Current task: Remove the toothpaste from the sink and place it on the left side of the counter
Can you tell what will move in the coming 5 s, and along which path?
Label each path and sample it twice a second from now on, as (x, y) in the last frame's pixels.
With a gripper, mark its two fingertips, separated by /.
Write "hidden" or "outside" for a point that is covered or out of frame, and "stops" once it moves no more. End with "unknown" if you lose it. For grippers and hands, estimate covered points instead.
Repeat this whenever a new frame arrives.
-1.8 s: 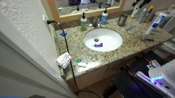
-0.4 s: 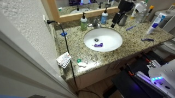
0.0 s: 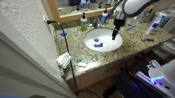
gripper: (116, 34)/(114, 39) (113, 36)/(111, 41) (108, 38)/(106, 44) (107, 38)/(105, 44) (105, 38)/(103, 44) (104, 40)/(102, 45) (104, 40)/(103, 46) (104, 40)/(102, 46) (104, 39)/(103, 45) (105, 41)/(104, 47) (105, 42)/(104, 49)

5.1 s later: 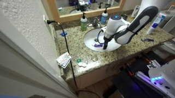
small purple toothpaste tube: (97, 45) (97, 45) (97, 45) (97, 45) (97, 45) (97, 46) (97, 46) (96, 45) (101, 39) (106, 33) (108, 32)
gripper: (105, 43)/(104, 49) (104, 44)/(103, 50) (104, 44)/(103, 50) (103, 43)/(101, 49) (103, 42)/(101, 48) (100, 43)/(99, 48) (98, 45)/(97, 48) (97, 47)/(97, 47) (101, 40)/(101, 41) (108, 35)/(108, 35) (110, 33)/(110, 33)

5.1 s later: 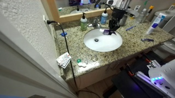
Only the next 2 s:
small purple toothpaste tube: (108, 32) (96, 38) (84, 44) (80, 47) (78, 49)
gripper: (109, 34)/(110, 34) (93, 47)/(93, 47) (86, 46)/(87, 46) (80, 48)/(80, 48) (79, 48)/(79, 51)

